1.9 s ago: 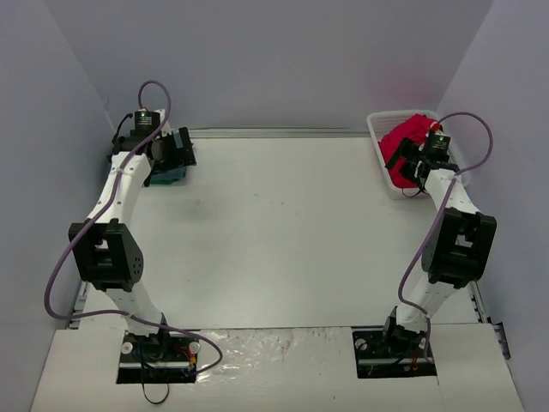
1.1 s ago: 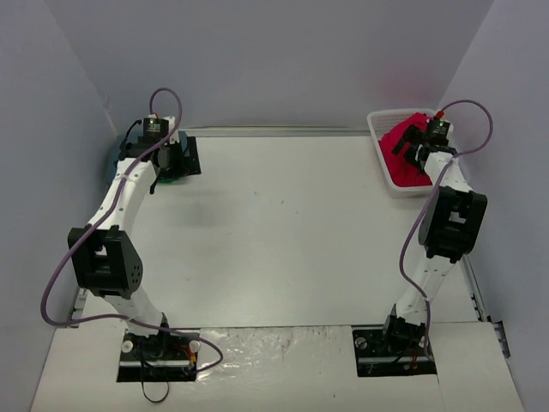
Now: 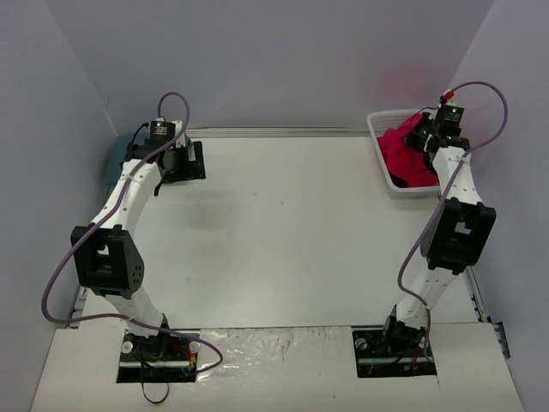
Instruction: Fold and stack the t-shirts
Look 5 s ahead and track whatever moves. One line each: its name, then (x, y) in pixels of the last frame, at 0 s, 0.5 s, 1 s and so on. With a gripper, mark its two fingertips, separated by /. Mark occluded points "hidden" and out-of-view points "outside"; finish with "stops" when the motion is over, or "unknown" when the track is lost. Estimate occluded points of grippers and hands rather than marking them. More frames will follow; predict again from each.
red t-shirt: (411, 150) (369, 154) (287, 165) (291, 200) (307, 213) (311, 215) stops
robot's left gripper: (175, 181)/(204, 177) (181, 182)/(210, 178) (180, 181)/(210, 177) (182, 180)/(213, 177) (184, 183)/(214, 181) (187, 185)/(215, 183) (246, 201)/(264, 209) (260, 220)/(274, 231) (268, 221)/(278, 230) (273, 225)/(280, 231) (274, 234)/(275, 235)
robot's right gripper: (401, 139)/(403, 140) (362, 128)/(364, 128) (296, 130)/(297, 130) (305, 146)/(314, 148) (325, 169)/(350, 176) (308, 213)/(326, 213) (320, 203)/(340, 204) (338, 189)/(357, 194) stops

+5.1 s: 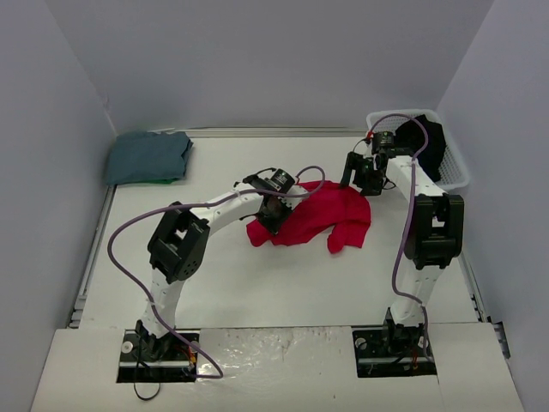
red t-shirt: (311, 215) (311, 215) (296, 211) (261, 208) (243, 207) (243, 208) (244, 201) (260, 175) (289, 150) (290, 159) (282, 185)
robot's left gripper: (274, 234)/(275, 235) (276, 217)/(277, 218) (240, 177)/(242, 177) (187, 164)/(189, 164) (190, 167)/(191, 167) (191, 173)/(192, 173) (191, 173)/(192, 173) (167, 136)/(168, 136) (166, 140)/(168, 140) (144, 138)/(146, 138) (166, 131)/(168, 131)
robot's right gripper: (340, 188)/(359, 194) (340, 188)/(358, 194) (339, 189)/(358, 195) (338, 194)/(357, 200) (312, 217)/(328, 219) (306, 219)/(320, 220) (307, 221)/(309, 222) (348, 115)/(350, 116) (359, 111)/(361, 112) (402, 98)/(405, 99) (381, 110)/(383, 110)

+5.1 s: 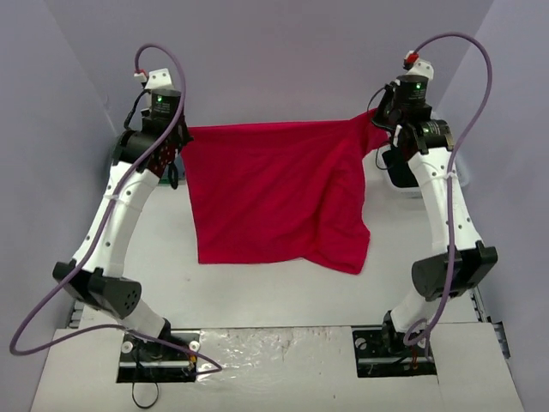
red t-shirt: (280, 191) (290, 142) (285, 184) (286, 214) stops
robot's left gripper: (172, 132)/(173, 131) (172, 111)/(174, 110) (169, 186)/(171, 186) (174, 182)/(196, 178) (186, 175)/(216, 173) (169, 183)/(202, 180) (152, 189)/(187, 186) (150, 196)/(185, 194) (157, 197)/(191, 195) stops
robot's right gripper: (377, 113)/(379, 113) (380, 77)/(382, 78) (373, 164)/(387, 168) (367, 164)/(389, 171) (340, 167)/(370, 174) (354, 173)/(386, 178) (364, 185)/(394, 190) (368, 188)/(399, 191) (359, 200)/(390, 201) (364, 209)/(395, 212) (367, 206)/(397, 211)

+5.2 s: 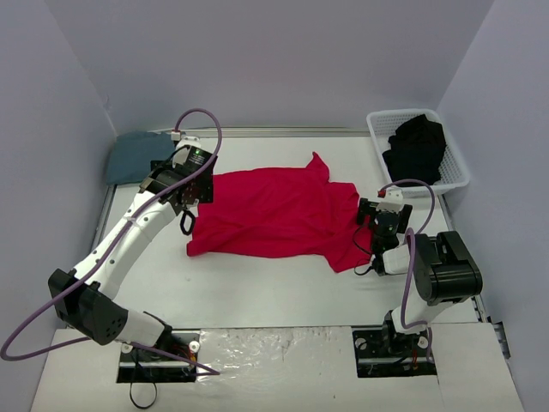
robot's left gripper: (160, 194)/(194, 192) (166, 191)/(200, 191) (165, 170)/(199, 167) (162, 177)/(196, 172) (159, 181)/(192, 175) (165, 178)/(197, 172) (167, 171)/(198, 166) (160, 177)/(192, 173) (164, 172)/(185, 171) (164, 175)/(194, 179) (161, 175)/(191, 185)

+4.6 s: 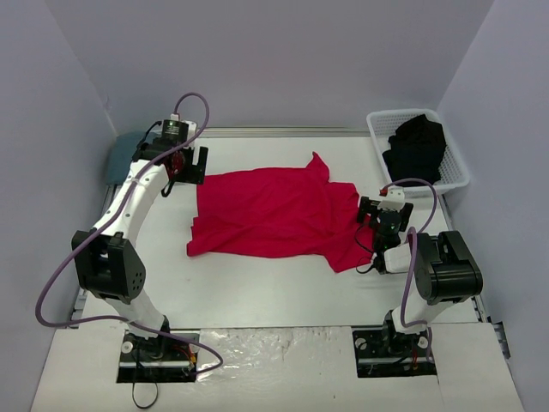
robot's left gripper: (164, 176)/(195, 180) (160, 175)/(191, 185) (157, 190)/(186, 202) (156, 184)/(186, 196) (158, 180)/(188, 192) (172, 152)/(199, 165) (192, 163)/(215, 174) (200, 172)/(218, 179) (198, 178)/(213, 183) (195, 177)/(210, 182) (194, 181)/(209, 185)
robot's right gripper: (367, 205)/(397, 209) (367, 205)/(397, 209) (367, 204)/(397, 209) (359, 183)/(389, 185) (355, 152)/(386, 142) (352, 168)/(381, 154) (352, 165)/(378, 150) (356, 182)/(377, 167) (357, 181)/(377, 166) (353, 183)/(371, 168) (347, 186)/(363, 170)

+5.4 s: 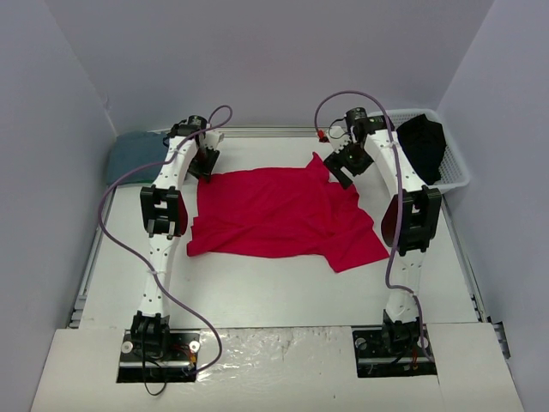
robot's left gripper: (200, 180)/(207, 182) (202, 182)/(203, 182) (187, 167)/(188, 167) (179, 186)/(180, 186) (181, 186)/(182, 186) (181, 187)/(183, 187) (175, 157)/(176, 157) (166, 141)/(167, 141) (185, 199)/(186, 200) stops
robot's right gripper: (344, 188)/(360, 173) (345, 188)/(360, 173) (340, 163)/(351, 154) (338, 184)/(346, 179) (333, 193)/(341, 188) (337, 192)/(338, 191) (362, 167)/(364, 166) (391, 121)/(392, 120) (385, 206)/(400, 194) (366, 198)/(375, 193) (352, 209)/(357, 206)

